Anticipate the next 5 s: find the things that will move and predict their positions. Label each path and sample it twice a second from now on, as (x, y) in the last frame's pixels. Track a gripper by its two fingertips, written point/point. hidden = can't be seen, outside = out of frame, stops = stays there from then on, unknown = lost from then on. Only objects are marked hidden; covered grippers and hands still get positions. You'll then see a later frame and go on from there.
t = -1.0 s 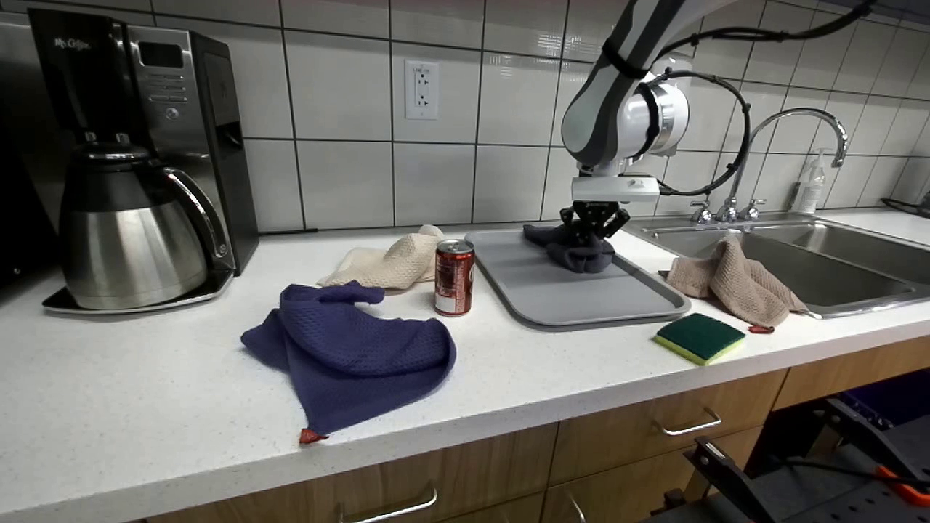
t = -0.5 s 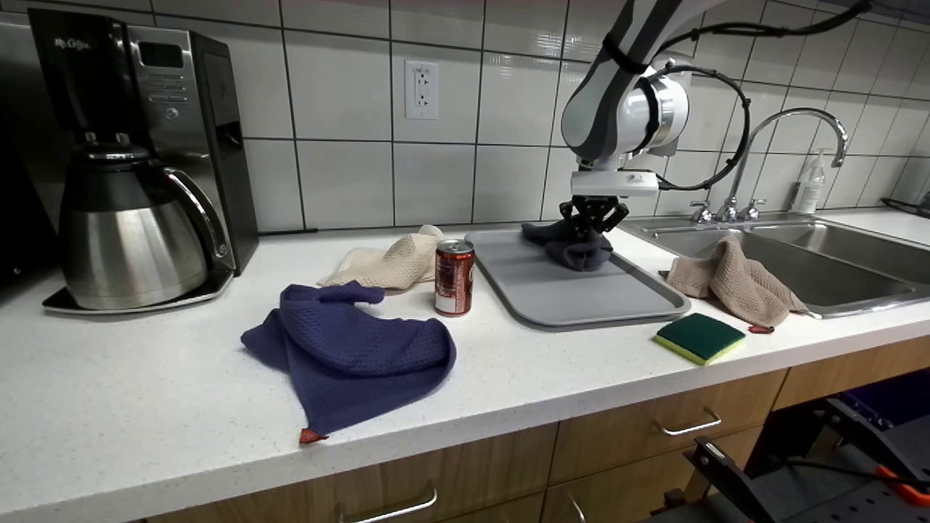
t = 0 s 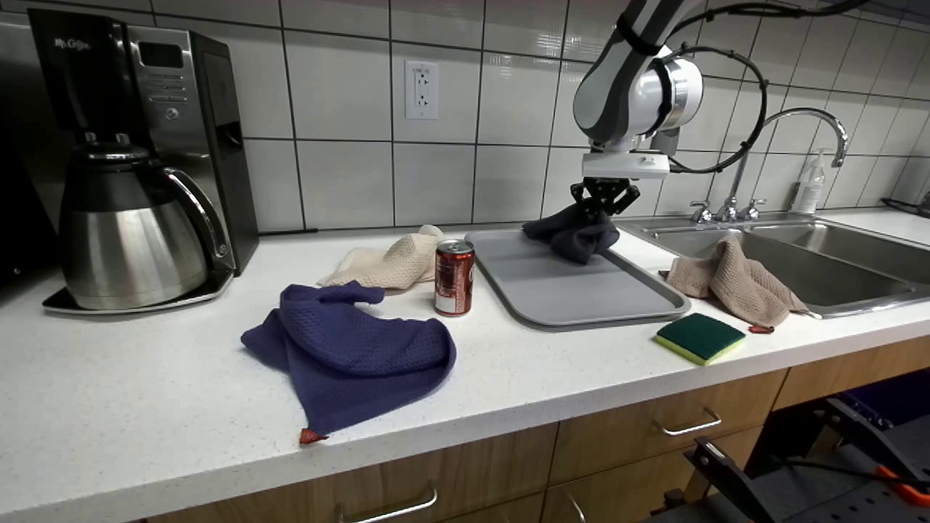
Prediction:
dark gray cloth: (575, 232) (595, 226) (614, 219) (636, 213) (656, 212) (666, 212) (660, 216) (656, 222) (657, 234) (652, 239) (651, 240)
gripper: (600, 229)/(596, 229) (622, 216)/(617, 216) (643, 210)/(638, 209) (665, 204)/(659, 204) (684, 199)/(679, 199) (694, 196)/(689, 195) (684, 196)/(679, 196) (681, 209)/(675, 209) (682, 225)/(677, 225) (676, 235)/(670, 235) (688, 230)/(655, 230)

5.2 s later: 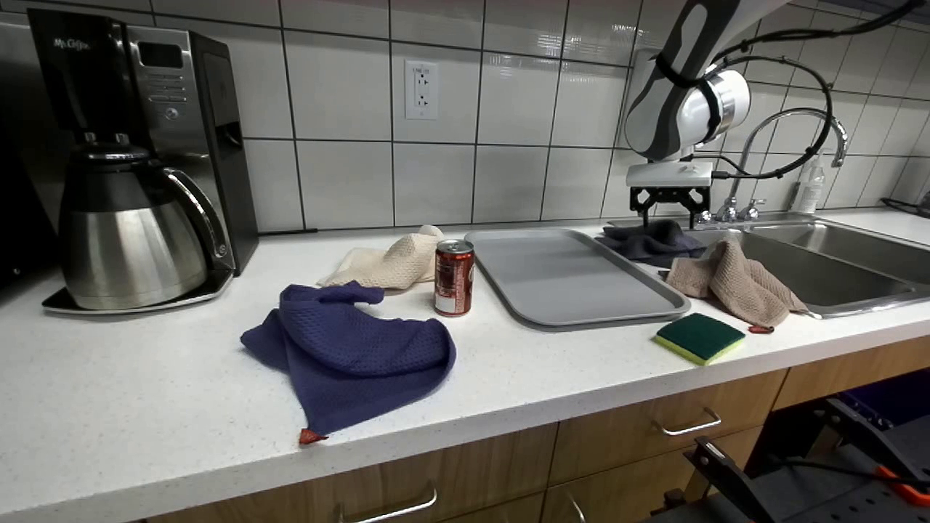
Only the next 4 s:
gripper: (691, 226)/(649, 226) (686, 218)/(641, 218) (671, 215)/(627, 214) (659, 211)/(614, 210) (656, 202)/(609, 202) (656, 191)/(608, 192) (645, 185)/(596, 186) (631, 180)/(582, 179) (631, 175)/(583, 174)

